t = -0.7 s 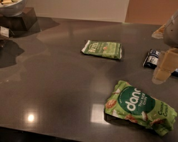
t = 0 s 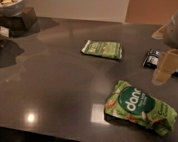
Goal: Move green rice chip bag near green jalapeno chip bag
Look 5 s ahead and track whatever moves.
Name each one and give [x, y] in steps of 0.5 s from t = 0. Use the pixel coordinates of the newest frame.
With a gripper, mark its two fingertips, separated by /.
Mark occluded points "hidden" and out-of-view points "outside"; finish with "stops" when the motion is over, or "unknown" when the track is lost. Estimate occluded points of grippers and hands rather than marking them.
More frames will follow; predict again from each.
green rice chip bag: [140, 108] [140, 108] [140, 108] [140, 108] [140, 108] [140, 107] [140, 102] [137, 91] [131, 73] [125, 58] [118, 53]
robot gripper: [153, 37]/[155, 84] [153, 50]/[156, 98] [152, 63]/[155, 112] [151, 75]/[153, 125] [150, 84]/[151, 129] [148, 93]/[148, 129] [146, 93]/[145, 120] [143, 85]/[141, 107] [138, 67]/[135, 85] [131, 53]/[128, 68] [124, 48]/[121, 61]

